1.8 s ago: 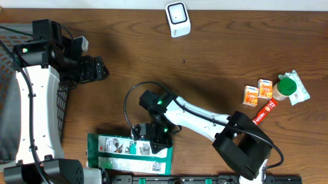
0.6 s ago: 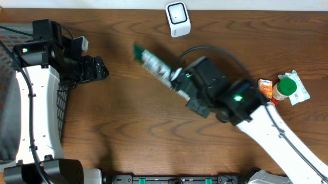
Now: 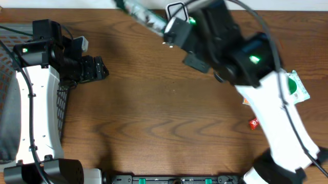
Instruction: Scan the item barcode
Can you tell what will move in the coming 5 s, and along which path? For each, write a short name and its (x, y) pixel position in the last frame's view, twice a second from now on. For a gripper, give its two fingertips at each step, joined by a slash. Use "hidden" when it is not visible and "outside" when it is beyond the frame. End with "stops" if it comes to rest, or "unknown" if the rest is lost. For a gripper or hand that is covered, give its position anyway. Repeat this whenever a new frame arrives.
green and white flat packet: (151, 21) (151, 17) (150, 13) (151, 15) (152, 21) (152, 16) (168, 19) (212, 58) (226, 76) (229, 81) (229, 81)
robot's right gripper: (191, 43)/(191, 43) (167, 29)/(167, 29) (158, 8)/(158, 8) (170, 15)/(170, 15) (169, 26)/(169, 26) (168, 21)/(168, 21) (184, 22)/(184, 22) (225, 71)/(225, 71) (246, 87)/(253, 88) (238, 80)/(260, 84) (239, 77)/(260, 81)

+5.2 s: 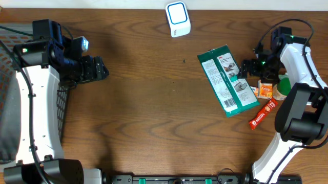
robot's left gripper: (85, 79)/(108, 74) (85, 79)/(108, 74) (85, 79)/(108, 74) (85, 79)/(108, 74) (85, 79)/(108, 74) (80, 78)/(104, 74) (63, 105)/(96, 108) (65, 133)/(100, 139) (50, 113)/(91, 119) (59, 107)/(99, 115) (82, 95)/(112, 101)

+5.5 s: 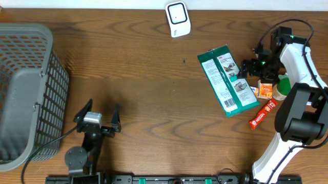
robot's left gripper: (93, 101)/(118, 105) (89, 104)/(114, 106) (86, 104)/(110, 105) stops
robot's right gripper: (239, 77)/(260, 81) (239, 77)/(260, 82) (239, 77)/(260, 82) (239, 77)/(260, 82) (239, 77)/(260, 82) (239, 77)/(260, 82) (237, 79)/(258, 84) (205, 73)/(228, 68) (202, 84)/(230, 62) (265, 121)/(310, 107) (267, 104)/(315, 104)

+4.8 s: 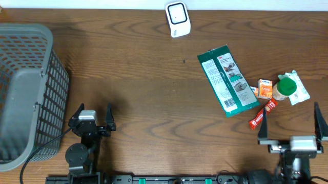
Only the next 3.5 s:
robot's right gripper: (265, 105)/(312, 102) (257, 99)/(296, 99) (238, 104)/(266, 104) stops

